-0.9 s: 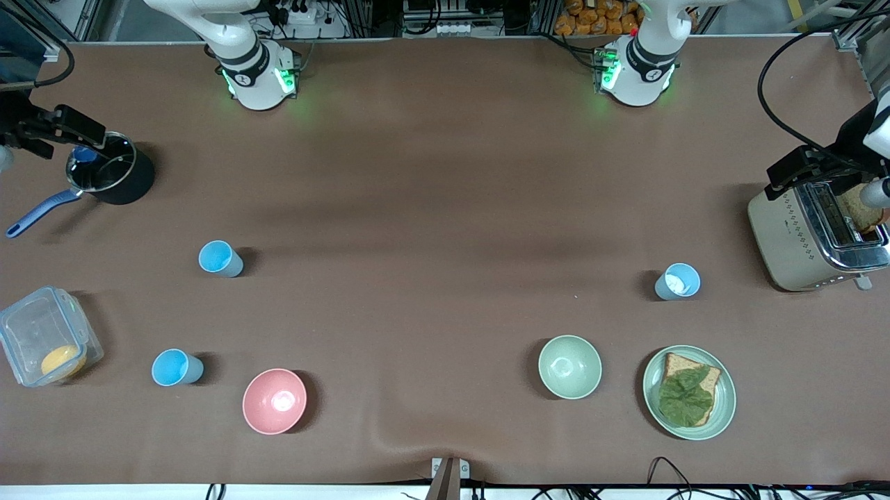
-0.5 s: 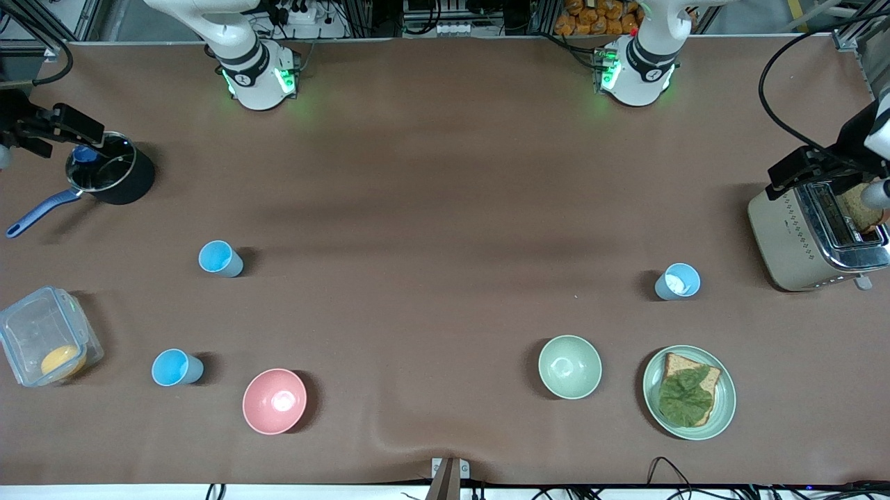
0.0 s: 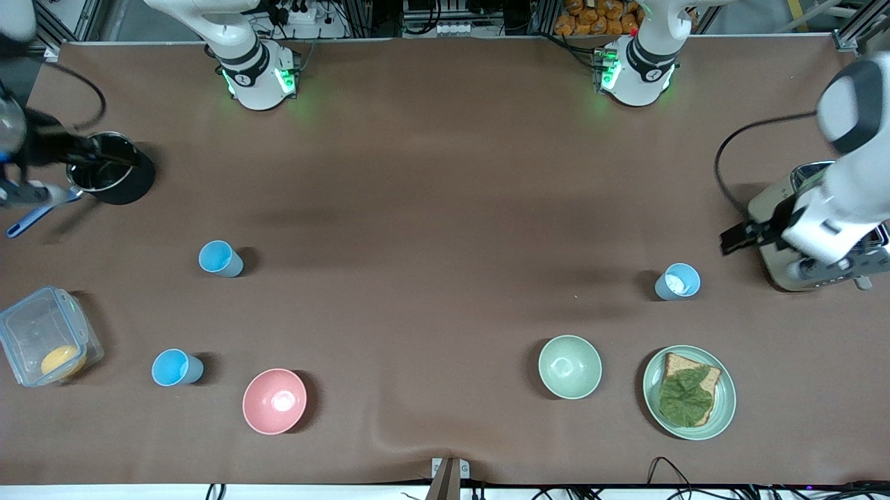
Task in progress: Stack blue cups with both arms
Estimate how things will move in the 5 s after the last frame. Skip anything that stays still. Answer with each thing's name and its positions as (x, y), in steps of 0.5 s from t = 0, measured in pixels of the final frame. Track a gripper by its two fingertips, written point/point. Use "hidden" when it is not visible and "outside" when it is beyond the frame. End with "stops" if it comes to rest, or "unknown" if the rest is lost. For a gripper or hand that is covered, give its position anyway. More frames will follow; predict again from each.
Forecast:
blue cup: (220, 258) (220, 258) (220, 258) (220, 258) (220, 258) (221, 257) (251, 255) (283, 252) (319, 249) (376, 246) (419, 240)
blue cup with white inside: (677, 282) (677, 282) (677, 282) (677, 282) (634, 287) (509, 251) (477, 246) (453, 244) (434, 243) stops
robot's left gripper: (725, 251)/(775, 246) (688, 282)/(728, 276) (677, 286)/(711, 281) (678, 285)/(691, 283) (654, 290)/(655, 290) (516, 251)/(518, 251) (456, 241)/(457, 240) (438, 241)/(449, 238) (470, 251)/(509, 235) (626, 256)/(678, 244) (721, 231)/(779, 222)
robot's right gripper: (86, 161)/(137, 161) (98, 186)/(143, 190) (132, 237)/(173, 241) (169, 255)/(207, 258) (183, 253)/(219, 256) (203, 250)/(215, 251) (211, 253)/(214, 253) (256, 247)/(259, 248) (308, 242)/(311, 243) (371, 241)/(373, 242) (410, 227)/(412, 228)

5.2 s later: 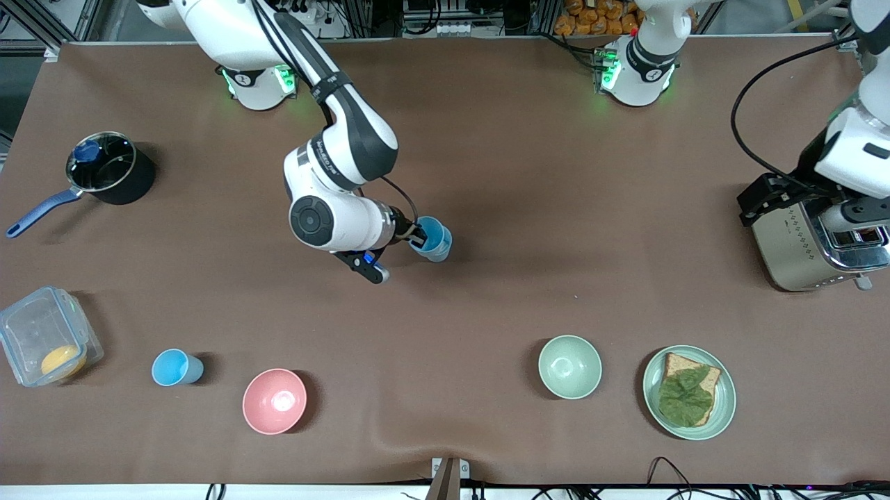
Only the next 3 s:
robot's left gripper: (745, 223)/(806, 214) (753, 213)/(814, 203) (766, 209)/(825, 198) (765, 204)/(825, 193) (765, 198)/(825, 188) (763, 192)/(823, 183) (763, 186)/(824, 180)
robot's right gripper: (417, 226)/(419, 227) (424, 224)/(427, 225) (375, 225)/(402, 240) (259, 235)/(296, 249) (193, 223)/(234, 230) (117, 208)/(166, 204) (47, 191)/(105, 188)

